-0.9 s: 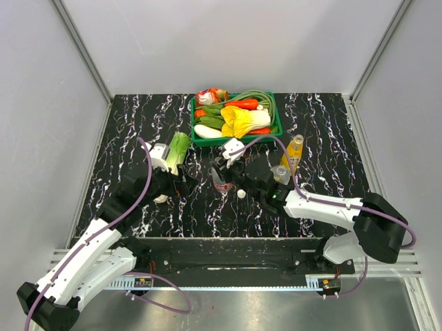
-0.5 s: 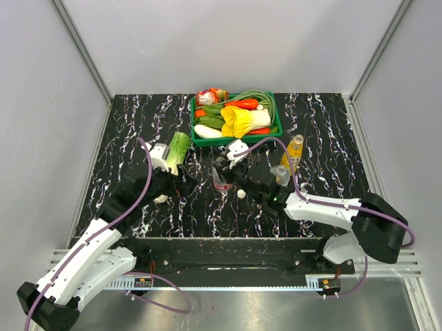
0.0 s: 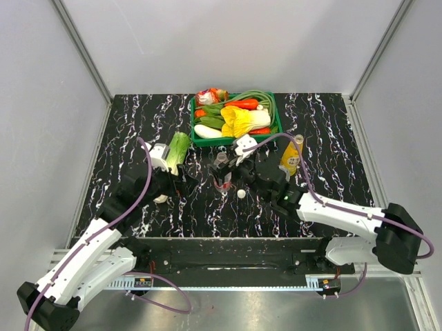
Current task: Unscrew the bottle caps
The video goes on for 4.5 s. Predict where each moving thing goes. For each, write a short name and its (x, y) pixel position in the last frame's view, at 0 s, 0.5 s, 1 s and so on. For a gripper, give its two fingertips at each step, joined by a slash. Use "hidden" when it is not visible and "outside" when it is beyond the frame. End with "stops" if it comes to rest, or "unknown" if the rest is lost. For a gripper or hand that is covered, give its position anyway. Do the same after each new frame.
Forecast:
robot's left gripper: (178, 177)/(197, 180) (179, 178)/(199, 180) (180, 179)/(199, 182) (179, 181)/(199, 184) (180, 182)/(199, 185) (181, 184)/(200, 187) (181, 184)/(201, 187) (176, 176)/(196, 178) (174, 164)/(195, 166) (165, 160)/(188, 160)
robot's right gripper: (209, 164)/(230, 148) (208, 158)/(230, 143) (242, 115)/(262, 122) (262, 110)/(278, 125) (268, 114)/(281, 130) (258, 114)/(271, 129) (257, 121)/(273, 131) (245, 139)/(268, 137) (255, 121)/(280, 119) (275, 106)/(296, 111)

